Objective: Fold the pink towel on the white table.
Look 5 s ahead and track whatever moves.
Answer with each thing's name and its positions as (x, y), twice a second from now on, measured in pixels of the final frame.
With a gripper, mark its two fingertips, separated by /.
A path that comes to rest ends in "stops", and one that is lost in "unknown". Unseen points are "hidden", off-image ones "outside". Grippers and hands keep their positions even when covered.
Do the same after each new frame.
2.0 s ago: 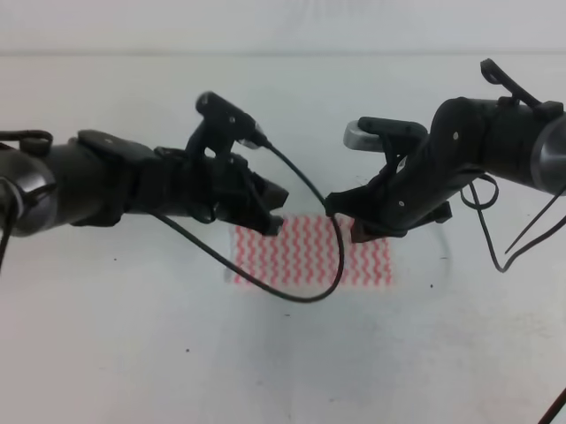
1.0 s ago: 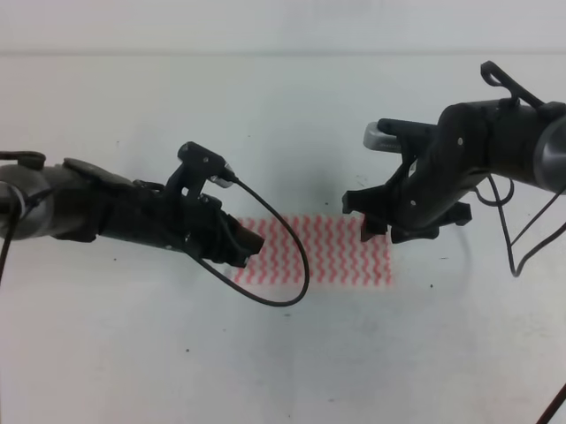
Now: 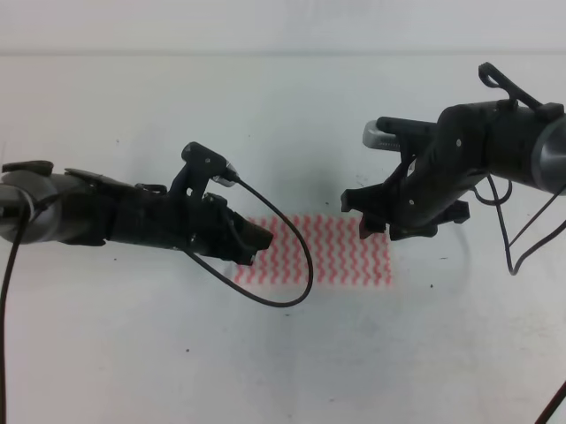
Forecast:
robot's left gripper: (267, 243)/(267, 244) (265, 241)/(265, 241) (266, 253)/(266, 253) (267, 254)/(267, 254) (267, 254)/(267, 254) (266, 256)/(266, 256) (267, 255)/(267, 255) (268, 258)/(269, 258) (269, 258)/(269, 259) (269, 258)/(269, 258) (270, 250)/(270, 250)
robot's right gripper: (351, 232)/(397, 238) (352, 230)/(398, 235) (357, 226)/(399, 231) (365, 228)/(408, 233) (368, 244)/(411, 251) (357, 251)/(399, 259) (364, 260)/(386, 264) (366, 251)/(368, 252) (355, 232)/(356, 232) (360, 221)/(361, 221) (343, 218)/(343, 218)

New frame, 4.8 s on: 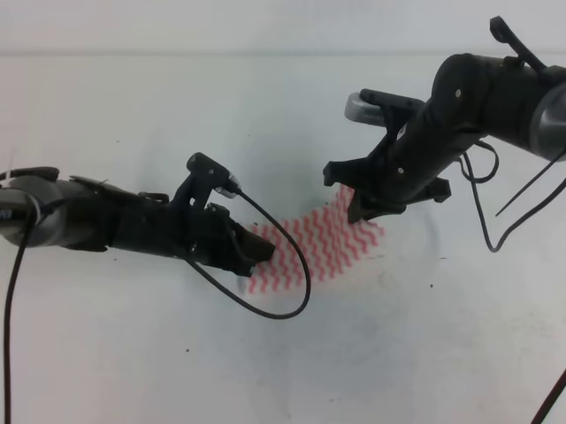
pink zigzag towel: (314, 247) (305, 250) (296, 252) (295, 252) (294, 252) (291, 254) (287, 255) stops
robot's left gripper: (270, 253)/(271, 253) (271, 249)/(271, 249) (268, 240)/(269, 240) (255, 244)/(255, 244) (255, 251)/(255, 251) (256, 255)/(256, 255) stops
robot's right gripper: (352, 218)/(352, 218) (327, 219)/(328, 219) (318, 220)/(318, 220) (317, 222)/(317, 222) (315, 222)/(316, 222) (304, 225)/(304, 225) (288, 227)/(289, 227) (288, 229)/(289, 229) (285, 233)/(286, 233) stops

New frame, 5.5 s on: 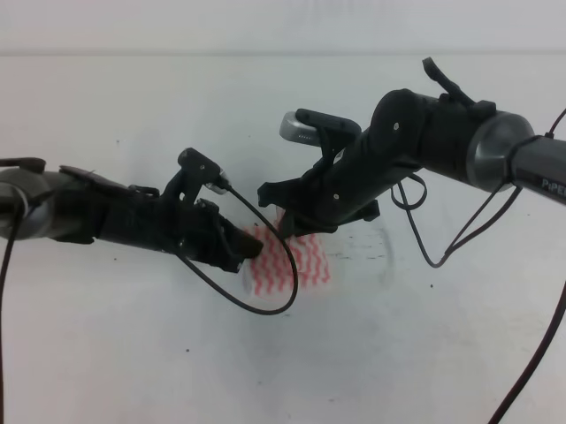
robot's left gripper: (257, 246)/(257, 247) (244, 237)/(244, 237) (245, 250)/(245, 250) (252, 251)/(252, 251) (258, 252)/(258, 253) (257, 254)/(257, 254) (258, 253)/(258, 253) (257, 253)/(257, 253) (257, 253)/(257, 253) (259, 253)/(259, 253) (254, 249)/(254, 249)
robot's right gripper: (282, 232)/(283, 232) (282, 232)/(283, 232) (282, 232)/(283, 232) (282, 232)/(283, 232) (282, 234)/(283, 234) (282, 236)/(283, 236) (275, 239)/(276, 239) (275, 246)/(276, 246) stops

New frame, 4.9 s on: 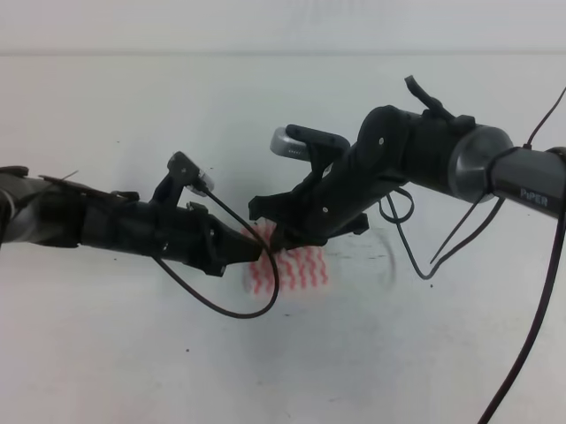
robot's left gripper: (257, 251)/(257, 251) (245, 246)/(245, 246) (238, 229)/(238, 229) (250, 211)/(250, 212) (284, 233)/(284, 233) (280, 250)/(280, 250) (270, 248)/(270, 248) (258, 256)/(258, 256) (263, 246)/(263, 246) (259, 270)/(259, 270) (265, 262)/(265, 262)
robot's right gripper: (273, 246)/(274, 246) (261, 246)/(279, 249) (259, 246)/(283, 250) (304, 228)/(306, 228) (366, 177)/(366, 177) (366, 173)/(366, 173) (363, 173)/(363, 173) (363, 173)/(363, 173) stops

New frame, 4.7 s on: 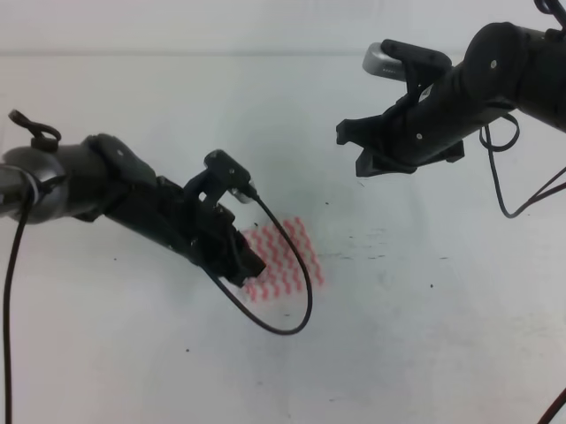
robot's left gripper: (261, 266)/(262, 266) (263, 269)/(263, 269) (262, 269)/(262, 269) (281, 213)/(281, 213) (294, 230)/(294, 230) (301, 233)/(301, 233) (304, 226)/(304, 226) (293, 227)/(293, 227) (296, 231)/(296, 231) (305, 229)/(305, 229) (315, 212)/(315, 212)
robot's right gripper: (360, 171)/(360, 171) (359, 170)/(359, 170) (359, 169)/(359, 169) (364, 161)/(364, 161) stops

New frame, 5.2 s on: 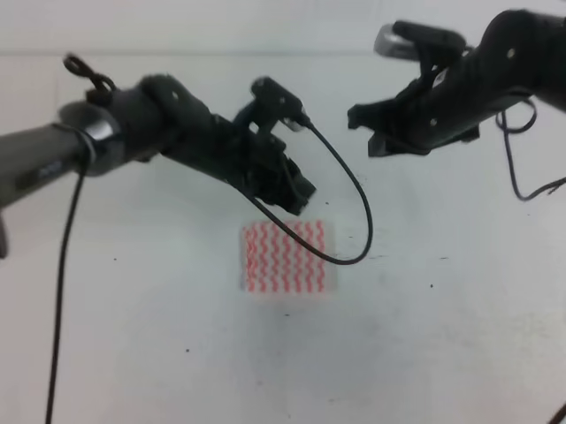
robot's left gripper: (310, 195)/(310, 195) (247, 126)/(247, 126) (52, 162)/(52, 162) outside outside (1, 356)/(1, 356) (1, 356)/(1, 356) outside/(0, 356) outside outside/(0, 356) outside
robot's right gripper: (372, 148)/(372, 148) (428, 85)/(428, 85) (536, 134)/(536, 134) outside outside outside outside outside outside stops

